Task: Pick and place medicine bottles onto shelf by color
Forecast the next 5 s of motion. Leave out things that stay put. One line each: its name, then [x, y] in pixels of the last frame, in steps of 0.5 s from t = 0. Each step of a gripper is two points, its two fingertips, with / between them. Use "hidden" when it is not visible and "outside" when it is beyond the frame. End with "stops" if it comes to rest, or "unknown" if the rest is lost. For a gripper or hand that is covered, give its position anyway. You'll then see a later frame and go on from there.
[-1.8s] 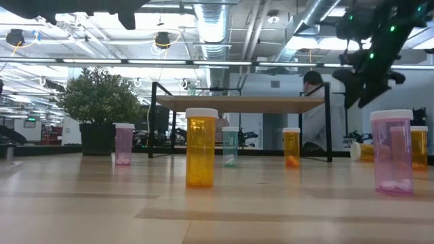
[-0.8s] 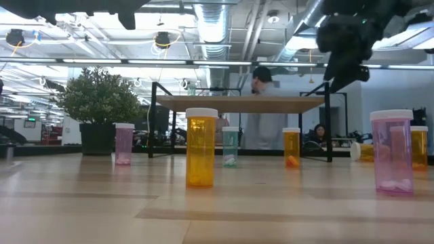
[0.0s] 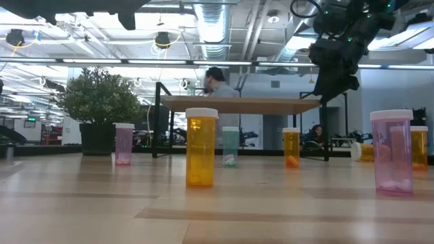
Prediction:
orange pill bottle with white cap: [366, 152] [366, 152] [366, 152] [366, 152] [366, 152] [366, 152] [368, 152] [369, 145] [365, 126] [349, 97] [322, 67]
robot's right gripper: [316, 94]/[323, 102] [363, 100]/[363, 107] [374, 121]/[369, 118] [366, 126]/[364, 124] [372, 145]/[369, 142] [371, 153]/[368, 150] [373, 155]/[370, 152] [379, 147]/[377, 145] [367, 124]/[367, 123] [353, 103]/[356, 101] [312, 51]/[318, 54]

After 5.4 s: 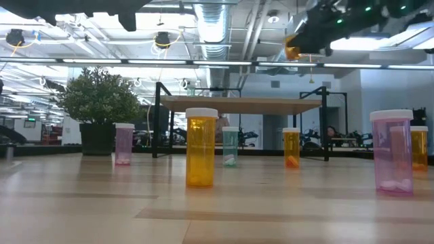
orange pill bottle with white cap: [292, 47] [275, 60] [271, 71] [275, 81] [273, 89] stops
robot's right gripper: [284, 44]/[288, 49] [264, 64]/[269, 68] [271, 68]/[276, 73] [270, 81]/[275, 85] [268, 92]/[274, 95] [269, 93]/[276, 96] [268, 93]/[275, 96] [266, 92]/[273, 96] stops

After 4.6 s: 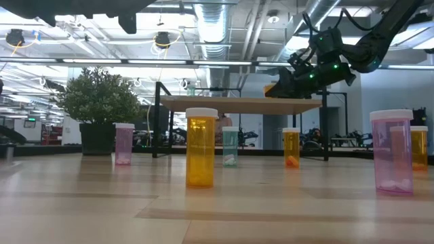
robot's left gripper: outside outside outside outside outside outside outside outside outside outside [161, 12]/[161, 12]
robot's right gripper: [265, 94]/[272, 97] [265, 92]/[272, 96] [264, 88]/[272, 94] [263, 86]/[270, 93] [265, 82]/[271, 93] [265, 79]/[271, 91] [263, 84]/[269, 94] [264, 88]/[270, 94] stops

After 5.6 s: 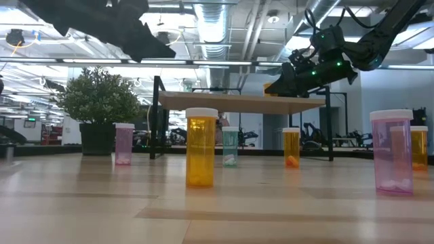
robot's left gripper: [175, 56]/[175, 56] [162, 80]/[162, 80] [161, 84]/[161, 84] [157, 89]/[157, 89] stops

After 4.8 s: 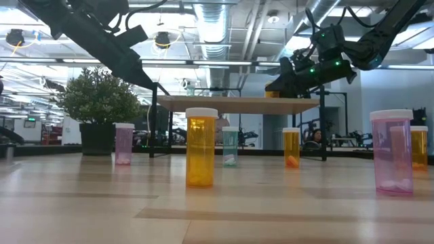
orange pill bottle with white cap: [273, 89] [268, 89] [266, 89] [265, 88] [264, 87] [266, 88] [268, 89] stops
wooden shelf with black frame: [239, 116] [233, 115] [232, 115] [231, 115] [229, 114] [231, 115] [232, 116] stops
robot's right gripper: [267, 93]/[272, 97] [260, 88]/[267, 95] [259, 87]/[266, 94] [259, 86]/[265, 92] [258, 79]/[264, 85] [262, 76]/[269, 87] [266, 74]/[272, 88] [266, 71]/[272, 86] [268, 68]/[272, 84] stops

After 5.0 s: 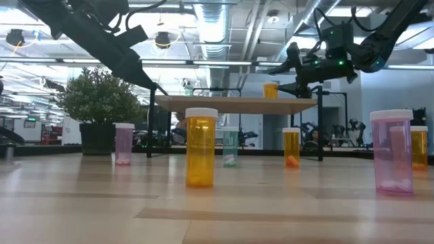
robot's left gripper: [156, 89]/[156, 89] [156, 89]/[156, 89] [156, 89]/[156, 89] [156, 89]/[156, 89] [155, 90]/[155, 90] [155, 90]/[155, 90] [155, 90]/[155, 90] [156, 90]/[156, 90] [158, 84]/[158, 84] [166, 52]/[166, 52] [172, 20]/[172, 20]
robot's right gripper: [270, 70]/[275, 85] [271, 73]/[274, 82] [274, 81]/[275, 85] [276, 78]/[277, 82] [282, 66]/[282, 70] [295, 47]/[295, 52] [303, 40]/[304, 44] [310, 42]/[311, 46] [313, 57]/[314, 61] [310, 65]/[312, 68] [303, 80]/[305, 83]

